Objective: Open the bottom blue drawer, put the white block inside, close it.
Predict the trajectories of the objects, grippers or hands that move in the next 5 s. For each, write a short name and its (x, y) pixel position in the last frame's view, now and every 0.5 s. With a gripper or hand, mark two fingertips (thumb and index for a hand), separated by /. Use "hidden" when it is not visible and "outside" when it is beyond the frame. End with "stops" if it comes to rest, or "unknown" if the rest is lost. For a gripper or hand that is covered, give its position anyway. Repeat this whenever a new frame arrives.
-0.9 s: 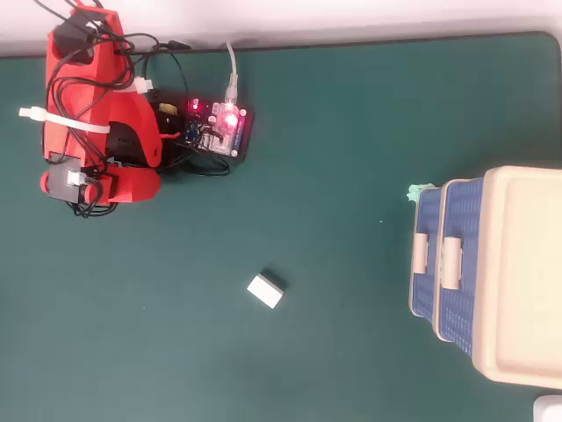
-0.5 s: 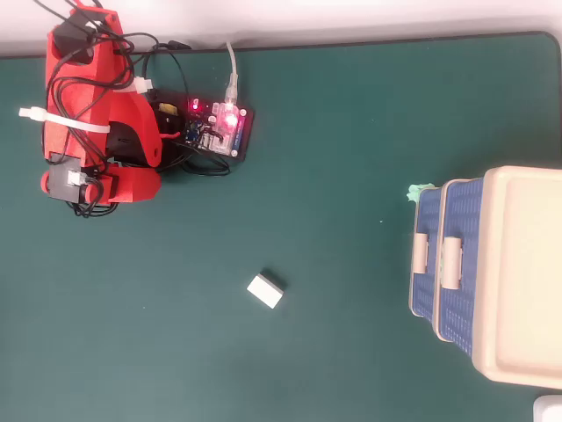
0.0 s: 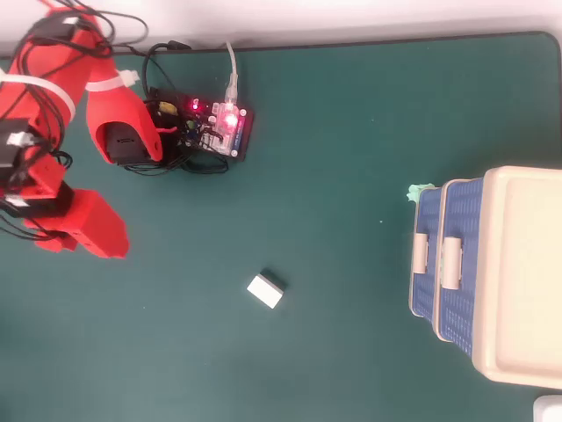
blue drawer with beige handle: (471, 258) (471, 258) (471, 258) (471, 258) (470, 258) (468, 258) (422, 253) (406, 254) stops
human hand: outside outside (18, 420)/(33, 408) (69, 418)/(49, 401) (82, 415)/(83, 385) (62, 420)/(74, 395) outside outside outside outside outside
gripper: (164, 246)/(131, 253) (297, 246)/(305, 264) (364, 251)/(367, 259) (415, 249)/(416, 255) (428, 245)/(432, 249) (426, 249)/(428, 250) (363, 237)/(365, 238) (322, 248)/(327, 256) (257, 253)/(239, 280) (274, 263)/(254, 281) (286, 265)/(268, 282)

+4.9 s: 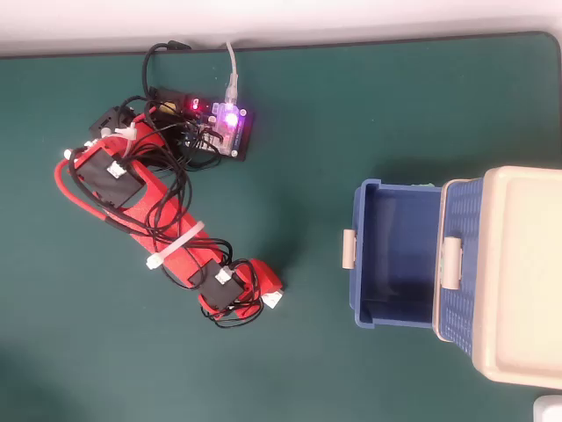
white block: (266, 289) (266, 289) (256, 290) (306, 275) (401, 257) (415, 271) (420, 270) hidden hidden hidden hidden
blue drawer with beige handle: (405, 255) (405, 255) (405, 255) (405, 255) (405, 255) (406, 255) (415, 253) (461, 257) (472, 258) stops
gripper: (285, 269)/(266, 286) (290, 278)/(277, 288) (276, 285)/(269, 292) (322, 281)/(326, 292) (388, 270)/(397, 282) (325, 230)/(343, 256) (324, 232)/(338, 256) (404, 239)/(421, 261) (243, 274)/(240, 308) (177, 220)/(149, 222) (186, 182)/(160, 178)

